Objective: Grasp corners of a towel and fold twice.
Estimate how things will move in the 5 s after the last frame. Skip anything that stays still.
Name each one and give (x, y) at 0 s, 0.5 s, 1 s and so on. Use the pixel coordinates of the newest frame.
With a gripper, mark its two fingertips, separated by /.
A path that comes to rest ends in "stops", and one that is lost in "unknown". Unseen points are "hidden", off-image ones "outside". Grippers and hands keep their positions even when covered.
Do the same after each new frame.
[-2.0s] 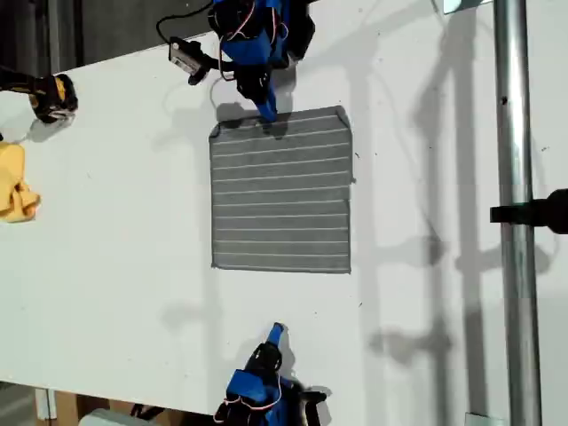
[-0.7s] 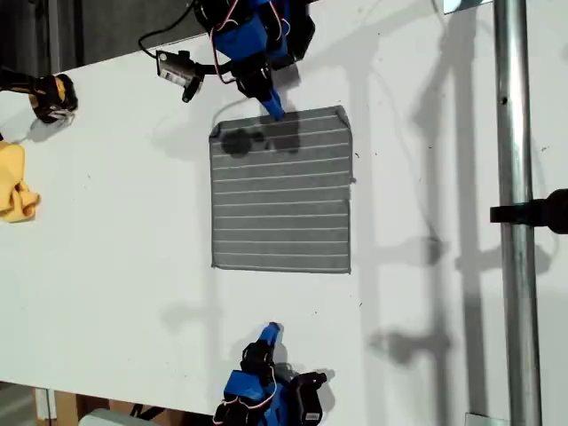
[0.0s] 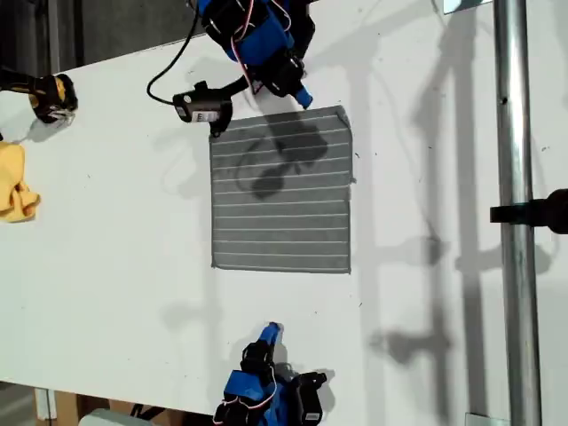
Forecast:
robot's left gripper: (276, 325)/(276, 325) (276, 325)/(276, 325) (276, 325)/(276, 325) (276, 325)/(276, 325) (276, 325)/(276, 325) (276, 325)/(276, 325) (276, 325)/(276, 325) (272, 329)/(272, 329) (276, 307)/(276, 307) (293, 277)/(293, 276) (303, 264)/(304, 263)
robot's right gripper: (302, 104)/(302, 104) (305, 104)/(328, 123) (313, 106)/(336, 129) (324, 102)/(343, 125) (323, 106)/(340, 128) (326, 112)/(338, 127) (325, 112)/(325, 112) (326, 117)/(326, 118) stops

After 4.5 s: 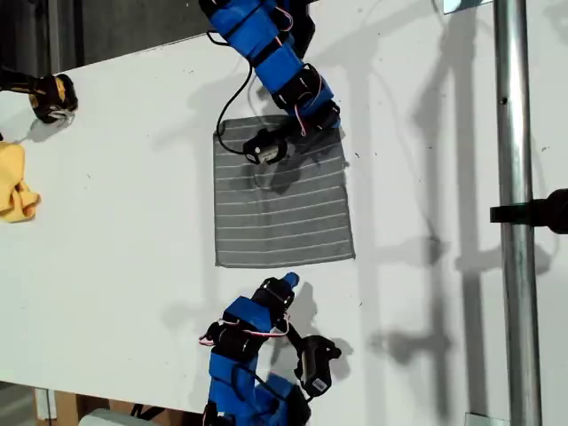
gray striped towel: (281, 190) (281, 190) (281, 190) (281, 190) (281, 190) (280, 190) (279, 192) (279, 194) (283, 196) (278, 197) (261, 196)
robot's left gripper: (294, 275)/(295, 275) (303, 264)/(304, 264) (309, 267)/(333, 249) (326, 262)/(351, 243) (333, 259)/(357, 241) (329, 255)/(343, 239) (329, 254)/(332, 250) (323, 260)/(324, 259) (322, 266)/(323, 265) (305, 263)/(305, 262) (250, 255)/(251, 254)
robot's right gripper: (325, 120)/(325, 121) (324, 121)/(324, 121) (324, 121)/(324, 121) (324, 121)/(324, 121) (324, 121)/(324, 121) (324, 121)/(324, 121) (325, 123)/(325, 123) (326, 125)/(326, 125) (332, 138)/(332, 138) (304, 139)/(304, 139) (247, 138)/(248, 138)

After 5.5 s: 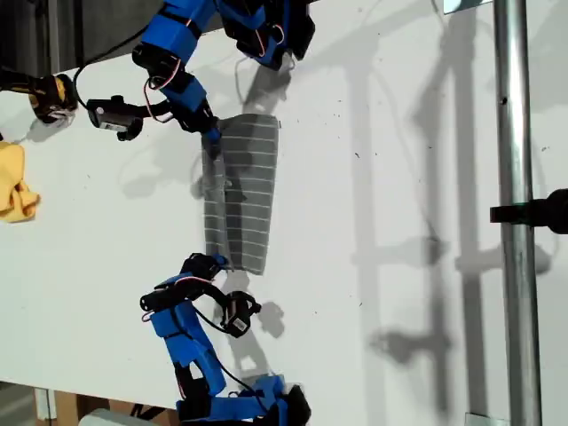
robot's left gripper: (222, 260)/(222, 259) (217, 261)/(217, 260) (236, 261)/(236, 260) (245, 261)/(245, 261) (245, 262)/(245, 261) (245, 269)/(246, 267) (237, 275)/(249, 253) (222, 294)/(233, 271) (246, 330)/(250, 313) (271, 319)/(272, 311) (274, 318)/(275, 310)
robot's right gripper: (211, 129)/(211, 130) (211, 128)/(211, 128) (241, 129)/(241, 129) (253, 127)/(253, 127) (262, 124)/(262, 124) (261, 125)/(262, 130) (243, 120)/(251, 152) (228, 102)/(225, 135) (254, 96)/(244, 126) (269, 96)/(259, 126) (262, 92)/(252, 123)

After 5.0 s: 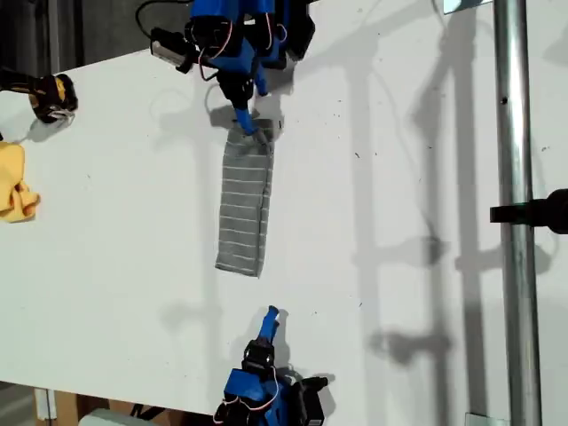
gray striped towel: (245, 197) (245, 197) (245, 200) (247, 196) (250, 193) (253, 188) (256, 185) (256, 192) (256, 199) (255, 203) (255, 204)
robot's right gripper: (262, 92)/(252, 123) (249, 108)/(242, 139) (256, 124)/(254, 155) (253, 141)/(253, 148) (258, 116)/(257, 117) (265, 118)/(264, 119) (244, 154)/(244, 154) (247, 180)/(247, 180) (249, 204)/(250, 226) (224, 219)/(223, 246) (193, 165)/(193, 168)

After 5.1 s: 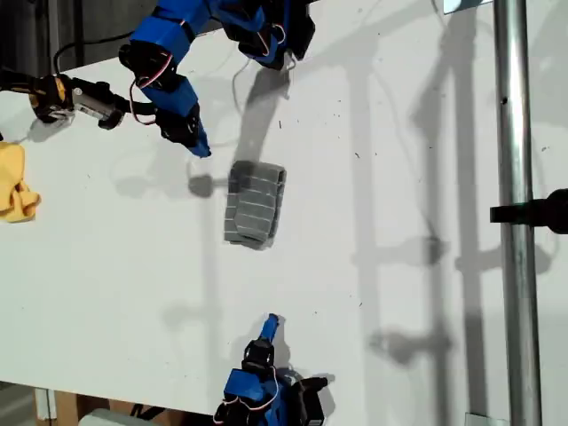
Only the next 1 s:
robot's left gripper: (274, 319)/(274, 316) (276, 320)/(276, 320) (280, 326)/(280, 326)
robot's right gripper: (203, 147)/(202, 147) (257, 105)/(257, 105) (272, 108)/(270, 111)

